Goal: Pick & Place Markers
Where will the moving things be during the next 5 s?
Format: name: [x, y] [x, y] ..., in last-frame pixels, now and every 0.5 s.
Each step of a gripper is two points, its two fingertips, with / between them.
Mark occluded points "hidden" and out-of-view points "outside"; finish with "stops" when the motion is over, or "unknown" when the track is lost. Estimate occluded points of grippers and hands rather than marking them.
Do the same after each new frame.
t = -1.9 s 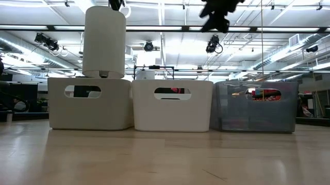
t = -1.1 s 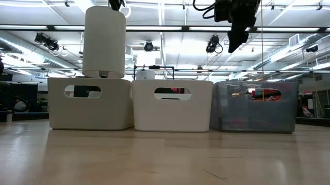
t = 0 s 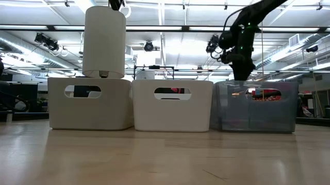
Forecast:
teal marker: hidden hidden hidden hidden hidden hidden hidden [244, 95] [237, 84] [225, 73] [209, 64]
robot's right gripper: [237, 85]/[241, 86] [238, 94]/[242, 94] [245, 106]/[249, 106] [248, 114]/[251, 114] [249, 120]/[251, 120] [249, 121]/[250, 120] [251, 114]/[252, 114] [246, 96]/[246, 96] [238, 83]/[239, 83] [225, 73]/[226, 73] [207, 65]/[208, 66]

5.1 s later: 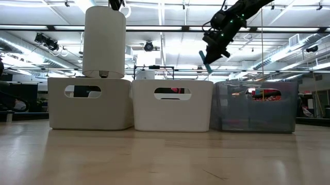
teal marker: [206, 62] [188, 45] [172, 28] [160, 12] [160, 1] hidden hidden hidden hidden hidden hidden
robot's right gripper: [203, 62]/[204, 63] [185, 45]/[185, 46] [169, 32]/[170, 33] [156, 9]/[156, 12] outside outside outside outside outside outside outside

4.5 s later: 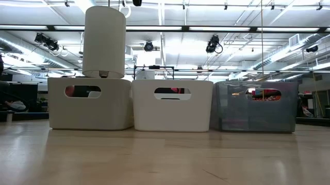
teal marker: hidden hidden hidden [143, 27] [110, 53] [91, 69] [86, 85] [85, 96] hidden hidden hidden
robot's left gripper: outside outside outside [139, 29]/[143, 23] [102, 54]/[109, 51] [80, 67]/[87, 65] [79, 88]/[87, 87] [78, 104]/[86, 103] [77, 104]/[95, 102] [90, 103]/[113, 97] [129, 84]/[139, 71]

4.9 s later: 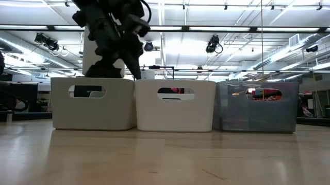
robot's left gripper: [126, 89]/[138, 77] [139, 51]/[139, 33] [157, 3]/outside outside outside outside stops
robot's right gripper: outside outside outside outside outside outside outside/[196, 1] [221, 26]/[216, 35] [229, 46]/[226, 48] [221, 58]/[219, 57] [232, 85]/[228, 82]

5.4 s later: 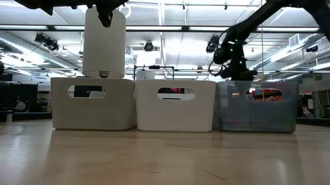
robot's right gripper: [248, 94]/[242, 92] [263, 103]/[254, 103] [267, 105]/[256, 105] [267, 113]/[257, 113] [262, 119]/[252, 118] [263, 120]/[256, 120] [262, 120]/[260, 120] [265, 114]/[263, 114] [263, 101]/[261, 101] [253, 87]/[252, 87] [217, 70]/[217, 70]

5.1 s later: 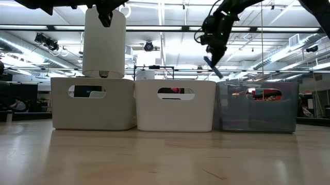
blue-gray marker: [213, 67] [193, 51] [177, 26] [171, 5] hidden hidden hidden hidden hidden hidden hidden
robot's right gripper: [211, 66]/[211, 66] [186, 48]/[187, 49] [176, 25]/[176, 27] outside outside outside outside outside outside outside outside

